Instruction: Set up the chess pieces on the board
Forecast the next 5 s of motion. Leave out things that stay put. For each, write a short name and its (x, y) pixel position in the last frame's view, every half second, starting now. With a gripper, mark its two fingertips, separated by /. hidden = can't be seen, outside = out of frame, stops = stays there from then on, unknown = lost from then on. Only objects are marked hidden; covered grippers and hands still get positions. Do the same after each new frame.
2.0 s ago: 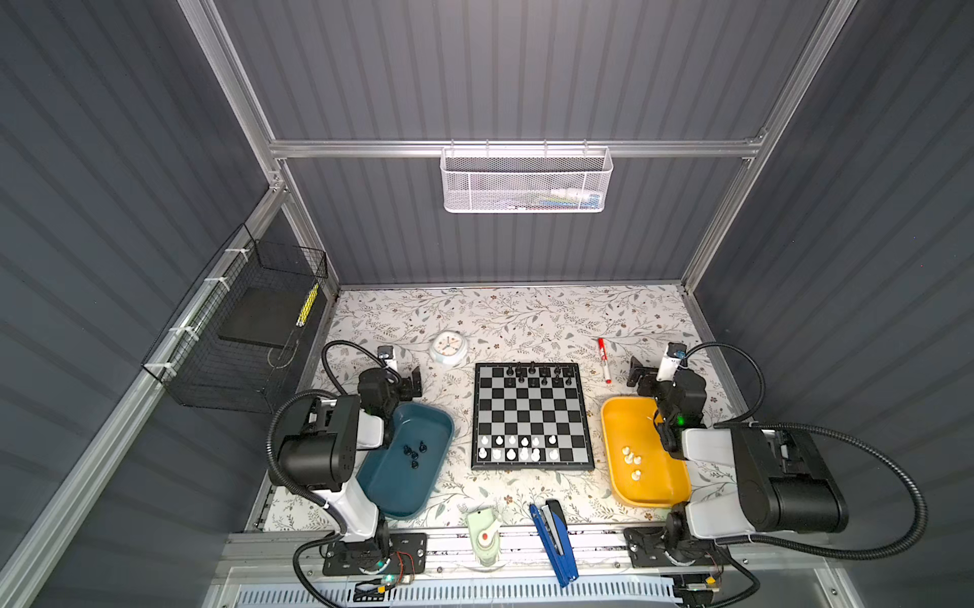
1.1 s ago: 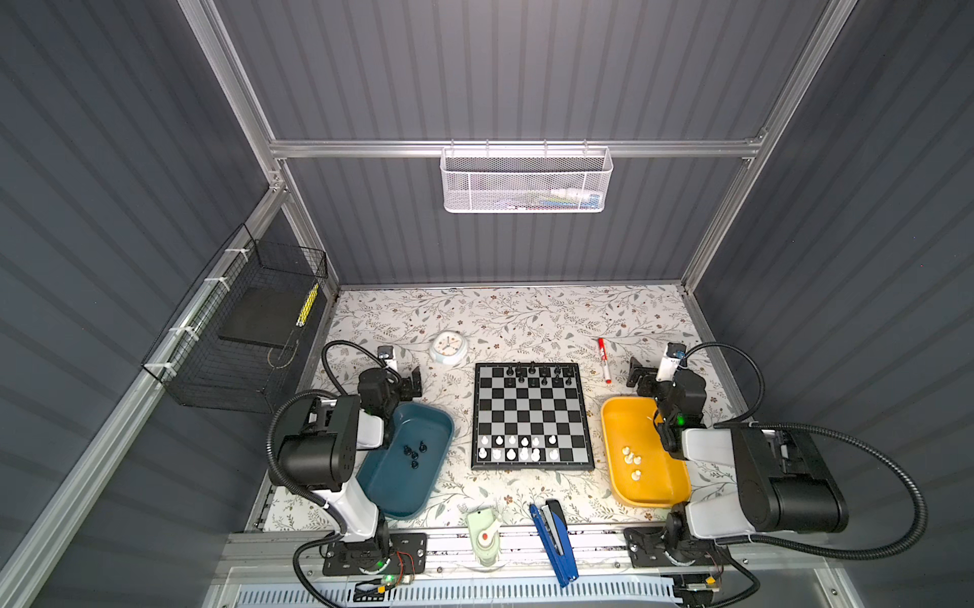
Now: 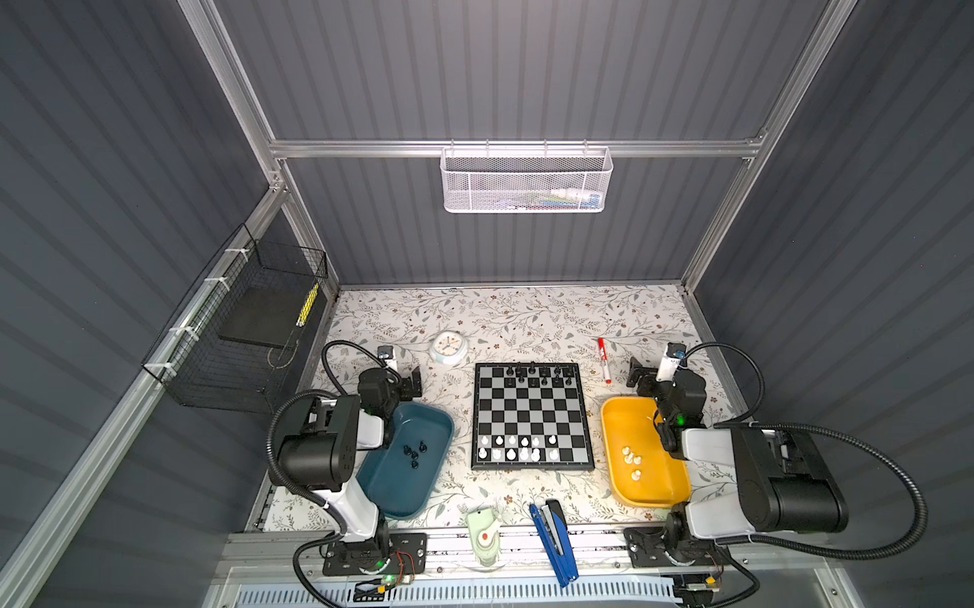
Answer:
robot's left gripper: (382, 369)/(417, 368) (382, 369)/(416, 368) (381, 369)/(415, 368) (376, 364)/(412, 362) (373, 350)/(410, 351) (384, 344)/(419, 356) (415, 335)/(446, 355) (425, 316)/(455, 334) (427, 316)/(457, 333) (433, 321)/(462, 337) (440, 322)/(469, 340)
robot's right gripper: (631, 359)/(666, 362) (631, 359)/(666, 362) (633, 355)/(670, 359) (643, 348)/(682, 353) (657, 331)/(696, 347) (657, 377)/(686, 393) (633, 419)/(657, 429) (632, 450)/(654, 459) (629, 460)/(647, 469) (634, 470)/(649, 478) (631, 468)/(645, 476)

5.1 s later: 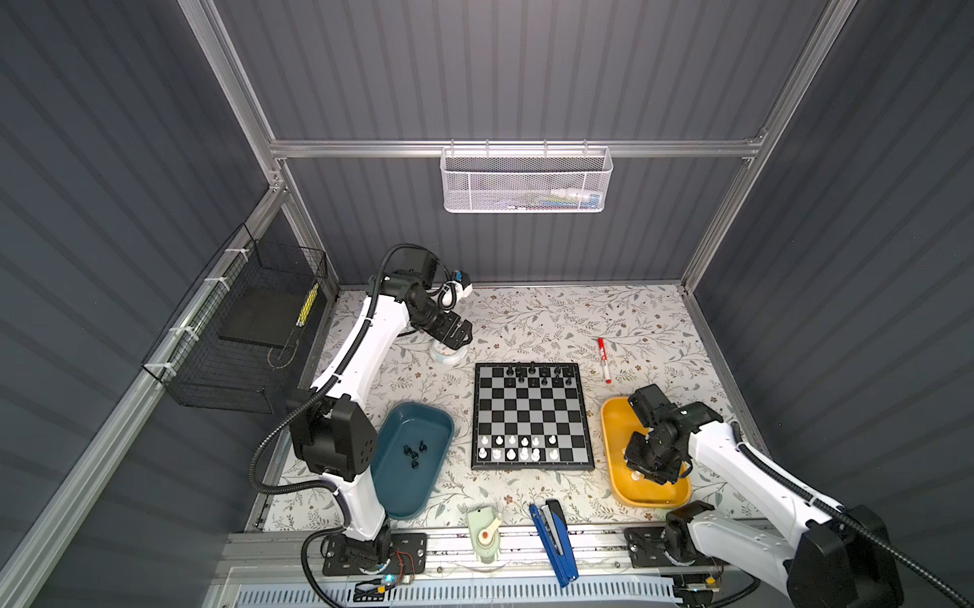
robot's left gripper: (441, 322)/(470, 340) (448, 327)/(476, 347) (462, 339)/(485, 360) (469, 345)/(490, 367) (471, 348)/(492, 370) (474, 350)/(494, 373) stops
robot's right gripper: (631, 469)/(645, 476) (633, 473)/(644, 480) (633, 472)/(642, 477) (633, 474)/(641, 478) (634, 475)/(640, 478) (636, 475)/(640, 478) (636, 468)/(641, 471) (637, 463)/(642, 466) (628, 445)/(634, 447) (609, 435)/(614, 436) (587, 438)/(593, 439)

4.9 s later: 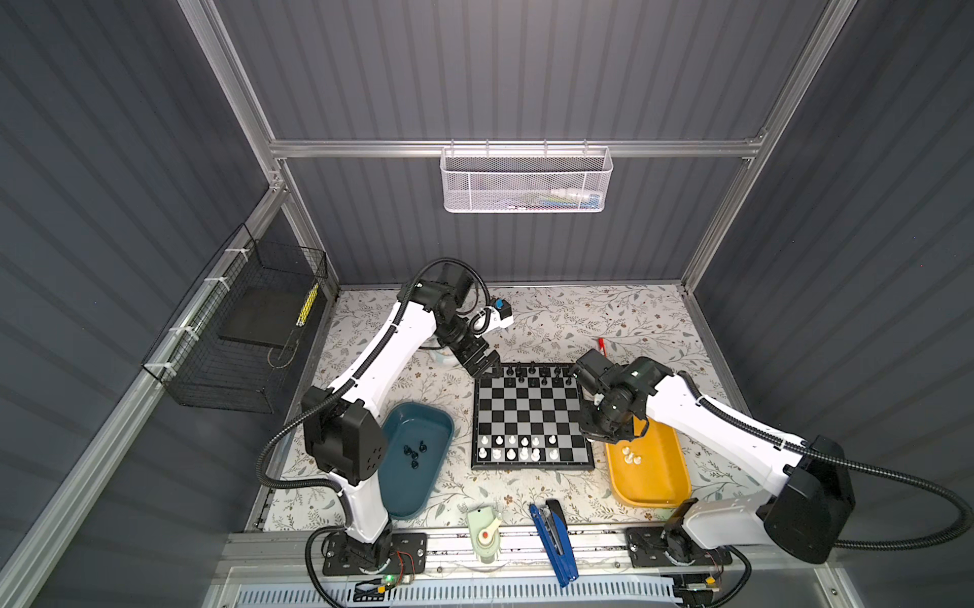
robot's right gripper: (590, 437)/(595, 438) (585, 447)/(591, 448) (580, 450)/(585, 451) (579, 453)/(585, 454) (577, 453)/(584, 454) (573, 446)/(585, 448) (586, 429)/(598, 431) (621, 443)/(631, 448) (631, 454)/(640, 459) stops

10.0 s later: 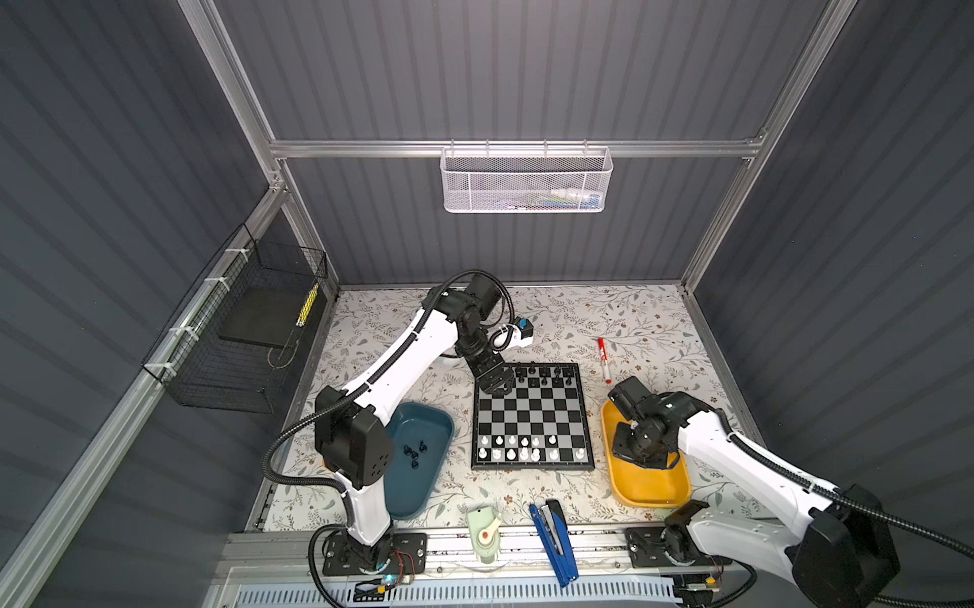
robot's right gripper: (627, 457)/(629, 458) (626, 452)/(629, 453) (622, 443)/(624, 444) (610, 431)/(613, 432) (593, 430)/(596, 431) (578, 436)/(581, 437) (572, 438)/(575, 438) (570, 444)/(573, 444) (568, 447)/(571, 447) stops

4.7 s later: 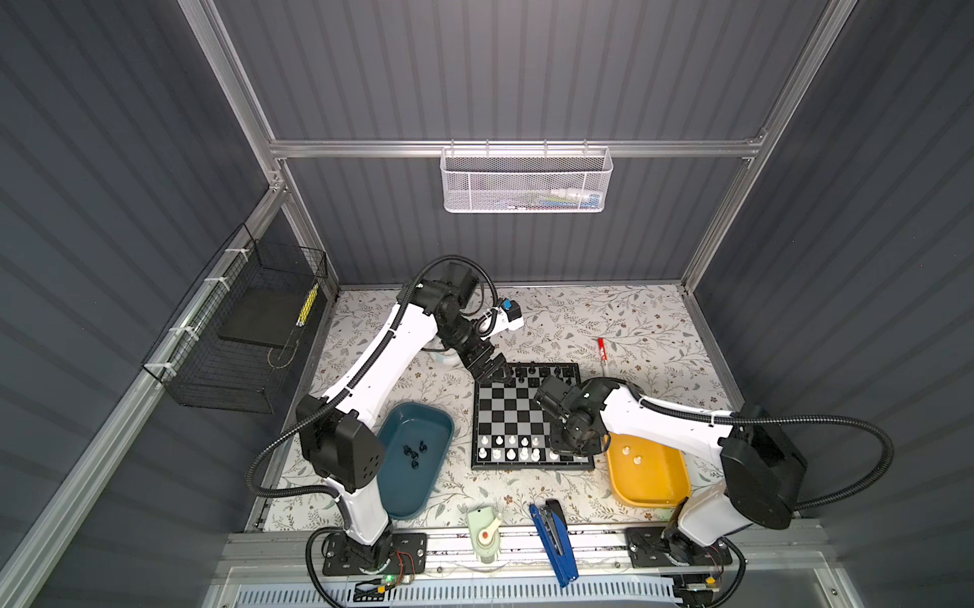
robot's right gripper: (565, 450)/(568, 451) (565, 453)/(569, 453) (564, 454)/(569, 454) (563, 455)/(572, 455) (562, 451)/(573, 452) (570, 431)/(582, 432) (620, 435)/(630, 439) (624, 439)/(634, 443) stops

